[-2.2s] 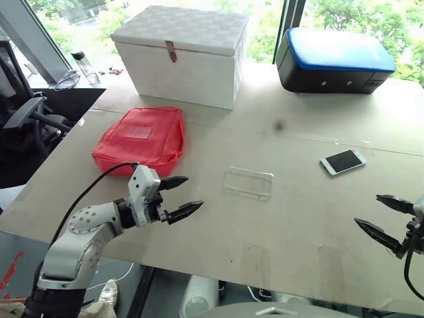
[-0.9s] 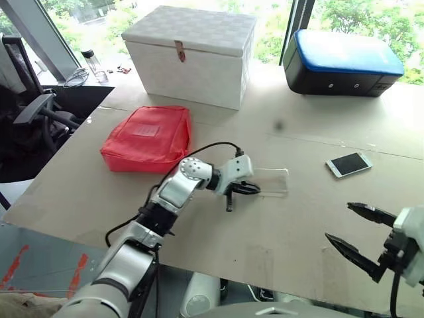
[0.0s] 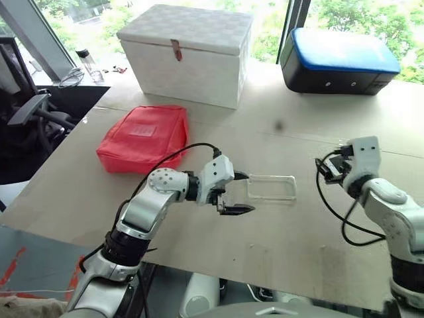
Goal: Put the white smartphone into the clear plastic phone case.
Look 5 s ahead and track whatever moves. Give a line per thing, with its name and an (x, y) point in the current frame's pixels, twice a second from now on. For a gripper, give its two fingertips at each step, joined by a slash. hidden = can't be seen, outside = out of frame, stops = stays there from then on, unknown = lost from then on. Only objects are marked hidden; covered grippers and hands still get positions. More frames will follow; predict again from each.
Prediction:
white smartphone: (345, 166) hidden hidden hidden hidden hidden (313, 149) (282, 168) (287, 185) (292, 186) (290, 182)
clear plastic phone case: (272, 188) (270, 187) (267, 187) (264, 186) (263, 187) (267, 188) (269, 189) (270, 189) stops
left gripper: (250, 177)/(255, 209) (241, 170)/(252, 198) (243, 168)/(255, 197) (243, 164)/(255, 193) (239, 160)/(252, 190) (233, 159)/(247, 189) (222, 166)/(236, 195) (210, 177)/(224, 206) (205, 178)/(220, 208) (207, 177)/(221, 208) (209, 176)/(222, 207)
right gripper: (341, 151)/(321, 164) (354, 159)/(329, 160) (348, 162)/(329, 152) (341, 162)/(326, 149) (338, 162)/(326, 149) (342, 161)/(328, 155) (326, 154)/(315, 166) (295, 160)/(298, 182) (296, 174)/(305, 197) (300, 176)/(308, 199) (298, 171)/(305, 195)

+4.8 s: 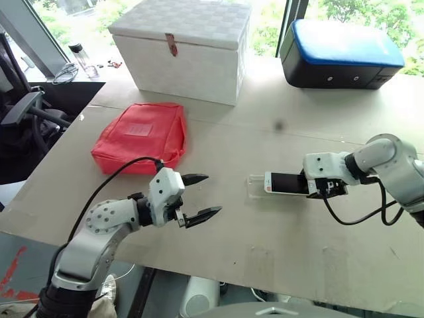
left gripper: (209, 176)/(222, 207) (209, 176)/(223, 207) (208, 178)/(222, 209) (205, 182)/(218, 215) (201, 174)/(213, 208) (199, 175)/(213, 207) (201, 171)/(215, 204) (203, 168)/(218, 200) (209, 164)/(223, 196) (217, 194)/(220, 200) (236, 192)/(237, 195)
right gripper: (299, 174)/(306, 197) (297, 168)/(304, 191) (296, 172)/(305, 195) (296, 172)/(305, 195) (296, 168)/(306, 199) (301, 170)/(304, 181) (286, 175)/(288, 183) (271, 180)/(272, 185) (261, 184)/(262, 186) (282, 173)/(284, 176) (319, 173)/(319, 176)

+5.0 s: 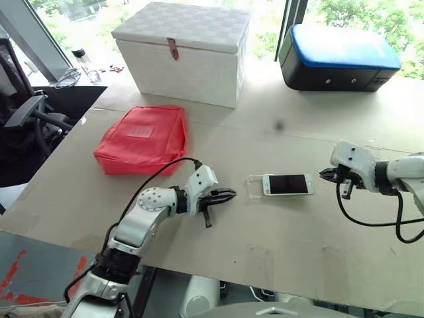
white smartphone: (288, 185) (287, 184) (277, 181) (266, 178) (270, 180) (270, 180) (270, 180) (269, 182) (268, 184) stops
clear plastic phone case: (272, 187) (273, 186) (275, 184) (266, 180) (270, 181) (270, 181) (270, 181) (269, 184) (268, 185) stops
left gripper: (236, 192)/(237, 195) (245, 189)/(245, 191) (248, 187)/(248, 189) (240, 179)/(241, 181) (244, 178)/(244, 180) (264, 172)/(264, 175) (266, 178)/(266, 180) (264, 181)/(264, 184) stops
right gripper: (319, 173)/(319, 176) (313, 180)/(314, 183) (301, 178)/(301, 181) (290, 180)/(291, 182) (303, 179)/(304, 182) (294, 171)/(295, 174) (284, 174)/(284, 177) (282, 178)/(282, 181) (286, 178)/(286, 180) (276, 191)/(276, 193) (279, 191)/(280, 194)

